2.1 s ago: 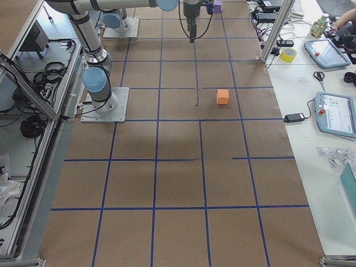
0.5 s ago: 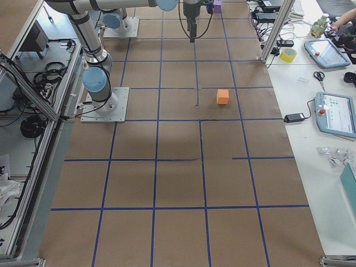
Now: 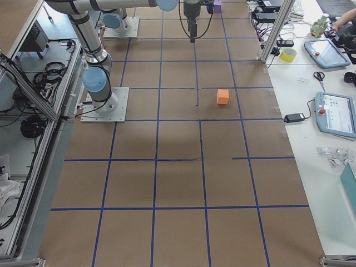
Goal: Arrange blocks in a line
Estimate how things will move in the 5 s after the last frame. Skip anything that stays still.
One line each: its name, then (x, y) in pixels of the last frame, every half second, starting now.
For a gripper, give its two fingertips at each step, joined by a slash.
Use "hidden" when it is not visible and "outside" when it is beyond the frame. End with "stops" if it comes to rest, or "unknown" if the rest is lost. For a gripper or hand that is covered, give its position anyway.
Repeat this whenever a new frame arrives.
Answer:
orange block: (222, 97) (222, 97) (222, 97) (222, 97) (222, 97) (222, 97) (222, 97) (222, 97) (223, 92) (224, 78) (223, 66)
robot's right gripper: (191, 32)/(193, 43) (192, 36)/(194, 46) (198, 41)/(201, 51) (209, 57)/(211, 68) (218, 76)/(218, 87) (224, 84)/(224, 95) (224, 88)/(224, 99) (222, 90)/(222, 102) (220, 94)/(220, 102) (223, 83)/(223, 90) (220, 61)/(220, 68)

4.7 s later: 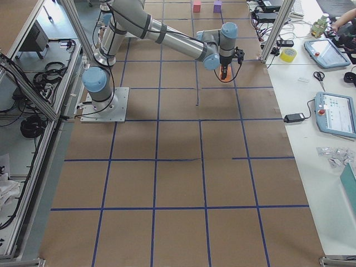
orange block: (225, 73) (222, 62) (219, 53) stops
robot's right gripper: (223, 73)/(223, 80) (219, 58)/(219, 64) (217, 53)/(218, 59) (216, 53)/(217, 59) (215, 53)/(216, 59) (216, 49)/(216, 58) (218, 38)/(217, 48) (215, 46)/(215, 56) (211, 51)/(210, 62) (212, 51)/(212, 61) (208, 40)/(208, 51)

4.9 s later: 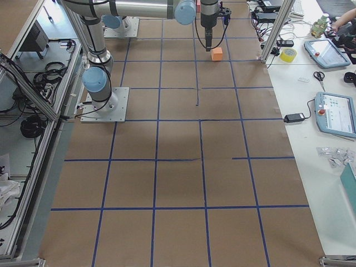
robot's right gripper: (208, 41)/(208, 52) (202, 38)/(202, 49) (200, 38)/(200, 49) (200, 39)/(200, 50) (200, 40)/(199, 51) stops

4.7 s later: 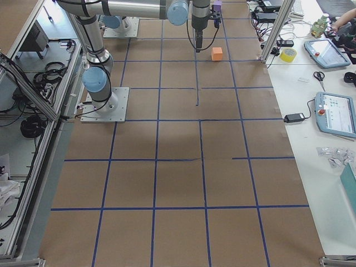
orange block: (217, 54) (217, 54) (217, 54) (217, 54) (217, 54) (217, 54) (217, 54) (217, 54) (217, 54) (219, 42) (220, 31)
robot's left gripper: outside outside outside outside outside (208, 15)/(208, 21) (216, 34)/(216, 41) (216, 44)/(216, 52) (216, 49)/(217, 56) (218, 49)/(218, 54) (221, 27)/(221, 31)

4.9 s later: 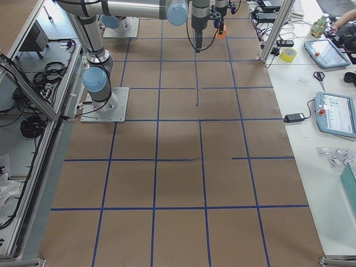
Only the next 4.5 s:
orange block: (221, 32) (217, 22) (213, 12) (209, 2) hidden hidden hidden hidden hidden hidden
robot's left gripper: (221, 31)/(221, 35) (217, 8)/(218, 12) outside/(212, 2) outside/(210, 3) (210, 2)/(210, 5) (209, 5)/(209, 8) (208, 0)/(208, 6) outside outside outside
robot's right gripper: (197, 42)/(198, 53) (197, 42)/(197, 53) (197, 43)/(197, 54) (196, 46)/(197, 56) (196, 46)/(197, 56) (196, 42)/(196, 53) (192, 35)/(193, 46) (190, 32)/(191, 44) stops

